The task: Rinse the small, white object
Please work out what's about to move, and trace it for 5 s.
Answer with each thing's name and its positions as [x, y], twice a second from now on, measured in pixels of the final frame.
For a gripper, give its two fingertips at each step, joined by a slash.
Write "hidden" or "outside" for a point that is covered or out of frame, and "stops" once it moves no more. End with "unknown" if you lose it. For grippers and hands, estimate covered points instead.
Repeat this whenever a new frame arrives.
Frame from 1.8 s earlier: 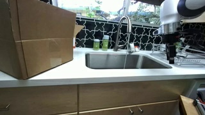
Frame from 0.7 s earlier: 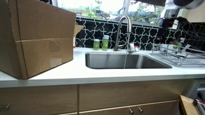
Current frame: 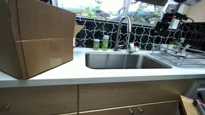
gripper: [161, 36]/[155, 36] [153, 35]/[146, 34] [148, 36]/[141, 36] [148, 37]/[140, 36] [146, 41]/[139, 39] [142, 43]/[135, 41] [139, 45]/[132, 43] [137, 45]/[130, 43] [135, 46]/[130, 45] [134, 45]/[132, 44] [134, 42]/[133, 42]

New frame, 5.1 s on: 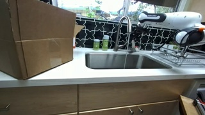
small white sponge: [133, 44] [134, 40] [135, 37] [137, 38] [134, 39] [129, 41] [129, 42] [130, 43] [129, 43] [128, 43] [127, 43]
gripper: [133, 41]/[133, 41] [133, 35]/[133, 35] [136, 35]/[136, 35] [138, 36]/[137, 36] [136, 37]/[135, 37] [130, 39]/[129, 39] [129, 41]/[129, 40] [130, 42]/[130, 42] [130, 42]/[130, 41] [128, 41]/[128, 40] [127, 41]/[127, 41]

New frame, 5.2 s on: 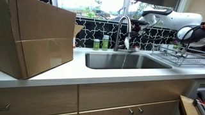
small white sponge: [127, 43] [127, 43] [131, 45] [135, 46] [140, 44] [141, 41] [138, 41] [136, 40] stops
gripper: [127, 41]/[127, 41] [128, 42]/[127, 41] [130, 43]/[130, 43] [136, 43]/[135, 43] [141, 41]/[140, 41] [142, 38]/[141, 38] [138, 38]/[138, 38] [137, 38]/[136, 38] stops

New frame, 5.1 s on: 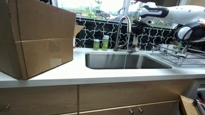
small white sponge: [135, 41] [134, 43] [132, 46] [131, 47] stops
gripper: [136, 38]/[136, 37] [133, 42]/[132, 41] [133, 43]/[130, 41] [135, 40]/[129, 36] [137, 39]/[130, 37] [136, 40]/[129, 39] [133, 40]/[127, 40] [130, 42]/[127, 42] [128, 42]/[127, 42] stops

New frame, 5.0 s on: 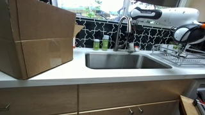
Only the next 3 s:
gripper: [127, 41]/[126, 41] [127, 41]/[126, 41] [127, 40]/[125, 40] [126, 40]/[123, 40] [130, 36]/[124, 36] [139, 33]/[133, 32] [143, 27]/[137, 24]

